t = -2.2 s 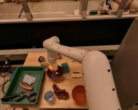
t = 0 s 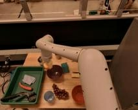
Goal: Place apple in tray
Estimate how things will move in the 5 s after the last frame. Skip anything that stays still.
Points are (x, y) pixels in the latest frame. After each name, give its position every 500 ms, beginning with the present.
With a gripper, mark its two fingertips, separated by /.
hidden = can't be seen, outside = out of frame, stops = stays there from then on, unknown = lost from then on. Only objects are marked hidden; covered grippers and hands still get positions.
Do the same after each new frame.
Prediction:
red-yellow apple: (46, 65) (45, 65) (43, 66) (41, 67) (39, 68) (37, 69) (35, 70) (35, 70) (34, 70) (33, 71) (33, 71)
robot's right gripper: (48, 67)/(46, 65) (46, 66)/(46, 65) (45, 65)/(44, 64) (42, 65)/(41, 64) (38, 67)/(37, 66) (36, 68)/(35, 68) (35, 69)/(34, 69) (34, 71)/(34, 70) (34, 72)/(33, 71) (33, 73)/(32, 72) (32, 73)/(31, 73)

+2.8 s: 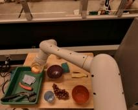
red-yellow apple: (36, 70) (35, 70) (34, 70) (34, 71) (33, 71) (32, 71) (32, 72) (31, 72) (30, 73) (30, 73) (29, 73)
robot's right gripper: (35, 69)/(35, 68) (35, 70)/(34, 70) (34, 71)/(33, 71) (33, 72)/(32, 72) (32, 73)/(31, 73) (32, 73)/(31, 73) (30, 73)/(29, 73) (29, 73)/(28, 73) (29, 73)/(28, 72) (29, 73)/(27, 72) (29, 73)/(26, 72)

